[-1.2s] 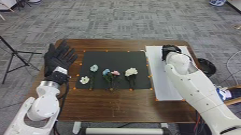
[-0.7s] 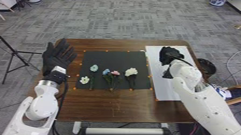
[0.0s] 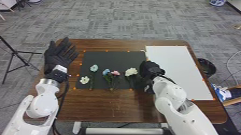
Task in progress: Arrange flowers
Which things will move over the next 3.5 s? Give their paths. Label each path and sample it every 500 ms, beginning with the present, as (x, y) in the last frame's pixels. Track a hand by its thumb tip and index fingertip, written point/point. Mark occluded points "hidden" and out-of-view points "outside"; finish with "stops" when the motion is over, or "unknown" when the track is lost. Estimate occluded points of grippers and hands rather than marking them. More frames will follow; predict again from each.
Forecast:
left robot hand: (52, 42)/(67, 38) (51, 42)/(64, 38) (50, 42)/(64, 38) (50, 42)/(65, 38) (49, 42)/(64, 38) (41, 42)/(56, 38) (30, 42)/(46, 37) (27, 40)/(43, 35)
right robot hand: (143, 77)/(141, 74) (141, 77)/(139, 74) (140, 78)/(138, 75) (139, 79)/(136, 76) (142, 71)/(141, 66) (155, 46)/(153, 40) (171, 30)/(161, 23) (178, 26)/(165, 19)

